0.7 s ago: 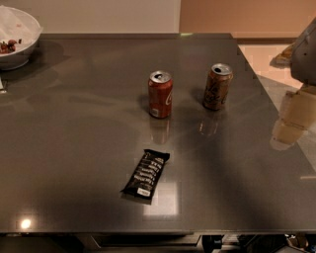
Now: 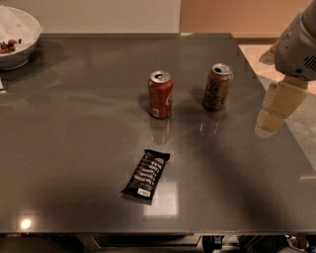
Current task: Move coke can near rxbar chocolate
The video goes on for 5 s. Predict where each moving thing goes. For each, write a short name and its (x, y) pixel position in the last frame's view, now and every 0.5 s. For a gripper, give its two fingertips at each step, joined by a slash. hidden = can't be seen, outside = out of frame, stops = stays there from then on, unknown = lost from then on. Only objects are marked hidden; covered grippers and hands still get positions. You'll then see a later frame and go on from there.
red coke can: (160, 94) (160, 94) (160, 94) (160, 94) (160, 94) (160, 95) (160, 95) (156, 97) (151, 99) (139, 107) (132, 116)
robot gripper: (262, 134)/(260, 59) (234, 117)/(238, 56) (211, 109)/(219, 54) (192, 104)/(201, 54) (172, 99)/(184, 53) (163, 100)/(171, 66) (154, 100)/(159, 79) (150, 101)/(154, 80) (146, 101)/(148, 82) (133, 110)/(136, 89) (126, 121)/(128, 98)

